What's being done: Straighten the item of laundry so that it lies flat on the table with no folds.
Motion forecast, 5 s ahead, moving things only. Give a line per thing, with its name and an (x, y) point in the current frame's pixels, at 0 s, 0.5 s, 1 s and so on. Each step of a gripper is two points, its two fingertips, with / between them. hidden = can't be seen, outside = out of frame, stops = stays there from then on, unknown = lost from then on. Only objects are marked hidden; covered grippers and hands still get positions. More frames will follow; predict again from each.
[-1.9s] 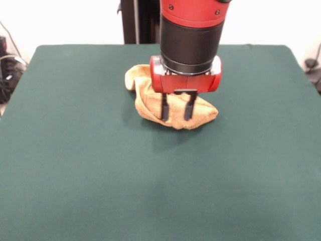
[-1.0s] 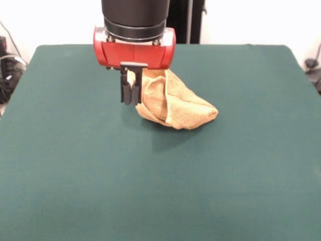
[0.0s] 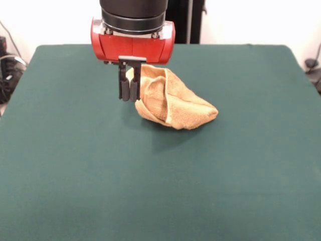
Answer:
gripper: (138, 93)/(138, 93) (138, 93)/(138, 93) (138, 93)/(138, 93) (138, 93)/(138, 93) (137, 93)/(137, 93) (137, 93)/(137, 93) (137, 93)/(137, 93) (137, 93)/(137, 93) (142, 93)/(142, 93) (166, 93)/(166, 93) (173, 93)/(173, 93)

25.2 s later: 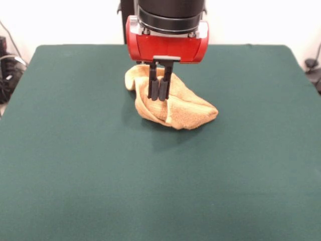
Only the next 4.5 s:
gripper: (166, 92)/(166, 92) (166, 92)/(166, 92) (166, 92)/(166, 92) (166, 92)/(166, 92) (159, 92)/(159, 92) (156, 92)/(156, 92) (159, 92)/(153, 92) (170, 93)/(143, 91) (170, 93)/(143, 92) (170, 96)/(143, 95)

